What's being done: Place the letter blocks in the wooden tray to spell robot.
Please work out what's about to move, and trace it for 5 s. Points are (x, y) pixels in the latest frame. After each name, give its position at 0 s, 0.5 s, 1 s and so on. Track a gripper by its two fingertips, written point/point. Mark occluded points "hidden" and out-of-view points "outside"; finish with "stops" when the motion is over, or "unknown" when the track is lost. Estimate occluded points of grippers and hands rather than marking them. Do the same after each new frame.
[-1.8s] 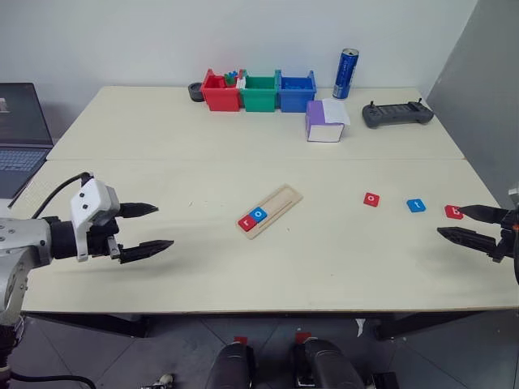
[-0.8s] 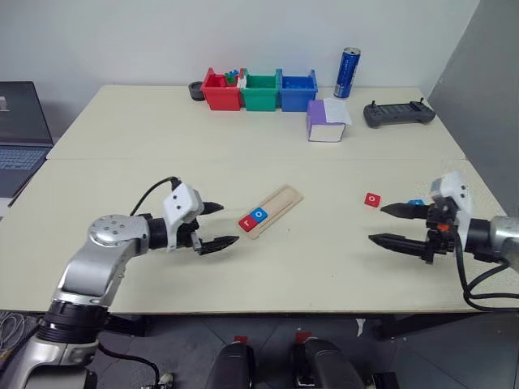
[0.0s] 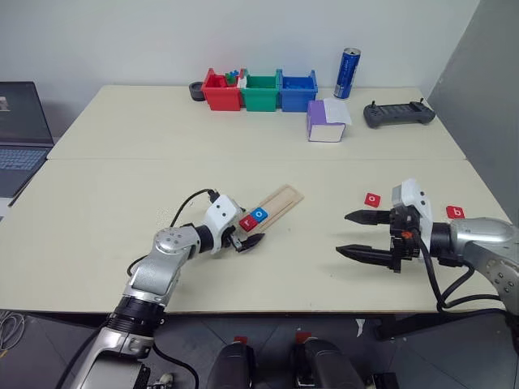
wooden tray: (270, 211) (270, 212) (271, 212) (271, 213) (271, 213) (271, 213) (271, 213) (272, 213) (285, 226) (308, 242) (316, 246)
red letter r block: (247, 223) (247, 223) (247, 223) (247, 223) (247, 224) (247, 224) (247, 224) (248, 223) (257, 232) (276, 241) (284, 243)
blue letter o block: (259, 215) (259, 215) (259, 215) (259, 216) (259, 216) (259, 216) (259, 216) (260, 216) (271, 227) (293, 239) (301, 243)
left gripper: (246, 210)/(264, 234) (247, 211)/(262, 231) (248, 213)/(260, 227) (248, 213)/(259, 225) (241, 206)/(257, 225) (242, 205)/(259, 227) (245, 208)/(263, 231) (248, 211)/(265, 234) (259, 220)/(272, 245) (283, 229)/(288, 258) (291, 231)/(294, 261)
right gripper: (345, 216)/(336, 248) (345, 216)/(336, 247) (346, 216)/(336, 247) (347, 216)/(337, 246) (348, 216)/(337, 246) (349, 216)/(337, 246) (349, 216)/(337, 245) (349, 216)/(337, 245) (369, 216)/(356, 244) (394, 223)/(380, 252) (398, 227)/(383, 256)

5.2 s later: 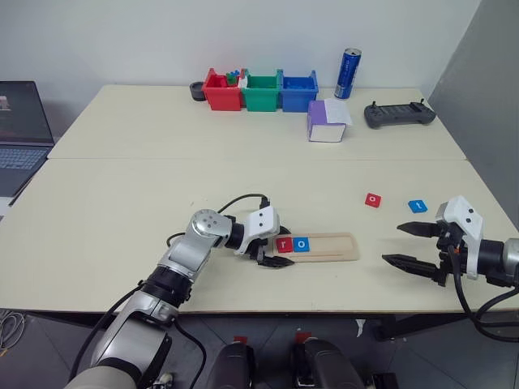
left gripper: (291, 233)/(294, 263) (290, 233)/(294, 264) (266, 214)/(271, 247) (195, 192)/(205, 225) (211, 209)/(217, 247) (237, 221)/(241, 262) (236, 224)/(241, 265) (233, 227)/(240, 265) (235, 218)/(244, 255) (237, 213)/(246, 249) (238, 217)/(247, 253)
right gripper: (397, 227)/(382, 256) (397, 226)/(382, 255) (412, 218)/(394, 244) (470, 193)/(438, 207) (496, 198)/(469, 202) (482, 204)/(450, 203) (487, 207)/(457, 204) (488, 205)/(458, 203) (488, 204)/(459, 202) (489, 205)/(461, 202) (483, 209)/(455, 206)

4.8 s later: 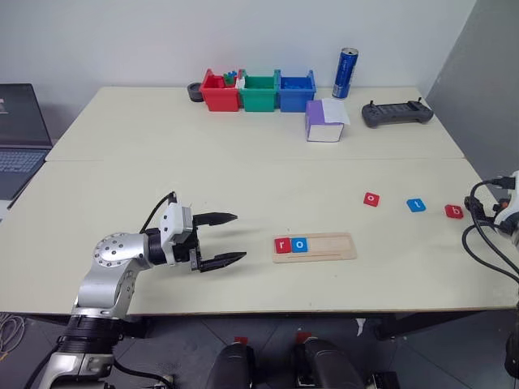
red letter b block: (454, 211) (453, 211) (452, 210) (425, 218) (387, 233) (386, 235) (390, 238) (391, 238) (376, 235) (333, 241) (315, 242)
left gripper: (238, 216)/(247, 253) (239, 217)/(248, 253) (241, 214)/(250, 250) (240, 218)/(247, 256) (233, 231)/(237, 269) (230, 237)/(232, 275) (232, 238)/(234, 276) (231, 237)/(234, 275) (229, 237)/(233, 275) (232, 238)/(236, 277) (234, 238)/(238, 277)
right gripper: (491, 207)/(465, 203) (470, 213)/(441, 211) (464, 213)/(443, 212) (434, 221)/(418, 222) (395, 235)/(378, 236) (411, 219)/(392, 241) (389, 223)/(388, 253) (385, 228)/(387, 250) (372, 227)/(374, 244) (329, 232)/(332, 250) (311, 234)/(315, 251)

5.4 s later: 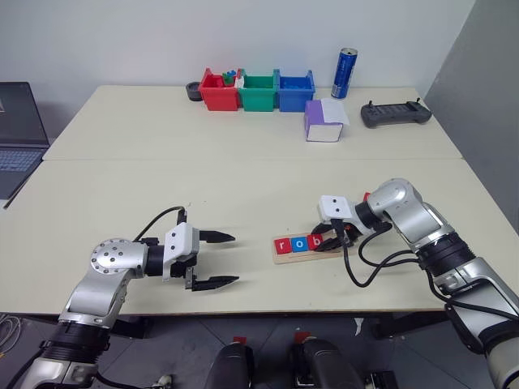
red letter o block: (371, 199) (371, 199) (373, 200) (370, 199) (366, 198) (362, 197) hidden hidden (385, 243) stops
left gripper: (235, 238)/(239, 277) (236, 237)/(240, 276) (236, 237)/(240, 276) (232, 237)/(236, 276) (227, 236)/(232, 275) (226, 236)/(230, 274) (229, 234)/(234, 272) (233, 233)/(238, 271) (236, 227)/(239, 264) (236, 228)/(238, 265) (231, 232)/(234, 269)
right gripper: (311, 233)/(314, 250) (310, 229)/(316, 256) (351, 198)/(348, 226) (366, 192)/(357, 210) (372, 195)/(357, 200) (372, 198)/(356, 196) (378, 201)/(361, 199) (383, 205)/(366, 203) (397, 236)/(379, 236) (411, 230)/(385, 237) (405, 229)/(390, 244)

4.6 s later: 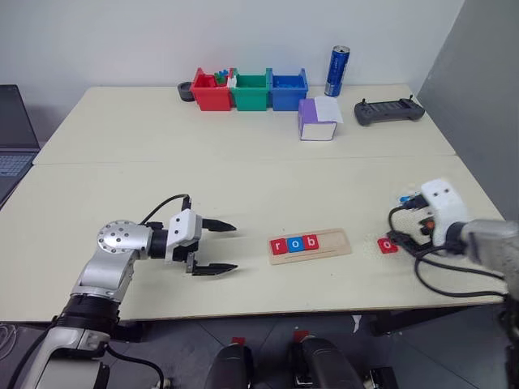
red letter o block: (388, 246) (388, 246) (388, 246) (383, 236) (350, 235) (329, 238) stops
left gripper: (236, 229)/(238, 266) (230, 233)/(233, 270) (223, 237)/(227, 275) (220, 237)/(225, 275) (223, 234)/(228, 272) (224, 234)/(230, 272) (226, 234)/(231, 273) (227, 234)/(232, 272) (226, 233)/(232, 271) stops
right gripper: (415, 227)/(388, 235) (403, 229)/(391, 247) (390, 231)/(394, 258) (382, 225)/(389, 248) (349, 226)/(355, 243) (327, 229)/(333, 246) (326, 229)/(332, 246) (325, 229)/(330, 245) (325, 231)/(331, 246) stops

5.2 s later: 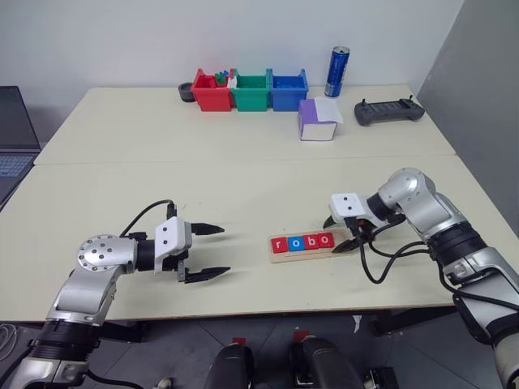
blue letter t block: hidden (414, 204) (414, 204) hidden hidden hidden hidden (406, 237) (402, 235) (406, 237) (405, 241)
left gripper: (225, 230)/(230, 267) (225, 230)/(230, 267) (225, 234)/(230, 271) (226, 235)/(231, 273) (227, 236)/(232, 274) (231, 234)/(234, 271) (236, 229)/(238, 265) (236, 228)/(237, 265) (232, 233)/(234, 271) (223, 236)/(227, 274) (219, 233)/(224, 270)
right gripper: (323, 228)/(332, 252) (335, 201)/(342, 235) (444, 185)/(417, 197) (433, 192)/(408, 198) (421, 199)/(399, 200) (415, 215)/(397, 213) (420, 231)/(399, 229) (419, 218)/(403, 227) (407, 203)/(416, 238) (397, 228)/(415, 259) (401, 233)/(409, 250)

